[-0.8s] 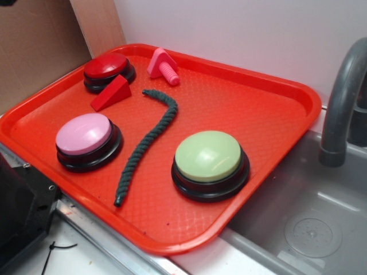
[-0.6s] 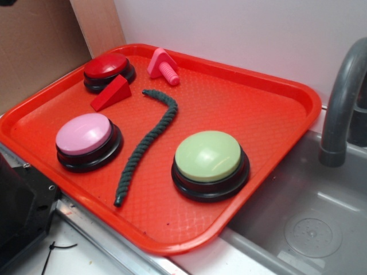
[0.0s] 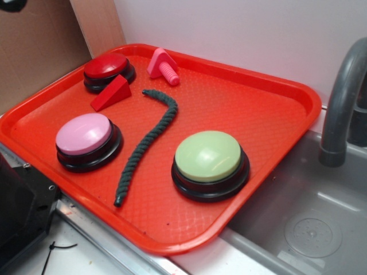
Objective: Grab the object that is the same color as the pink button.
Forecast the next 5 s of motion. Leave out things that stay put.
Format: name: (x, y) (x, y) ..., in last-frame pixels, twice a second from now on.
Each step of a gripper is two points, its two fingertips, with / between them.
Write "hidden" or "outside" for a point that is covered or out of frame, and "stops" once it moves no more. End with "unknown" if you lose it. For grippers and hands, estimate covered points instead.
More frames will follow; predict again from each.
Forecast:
pink toy bolt: (163, 66) (163, 66) (163, 66) (163, 66) (163, 66) (162, 66) (157, 68) (154, 69) (139, 55) (122, 38) (112, 27)
robot's right gripper: outside/(8, 5) (13, 12)/(55, 10) (63, 33)/(113, 22) (114, 58)/(156, 43) (136, 72)/(174, 60) (138, 74)/(174, 63) (142, 77)/(170, 67) (144, 76)/(162, 71) (139, 72)/(158, 69) (118, 43)/(139, 48) (92, 26)/(109, 30)

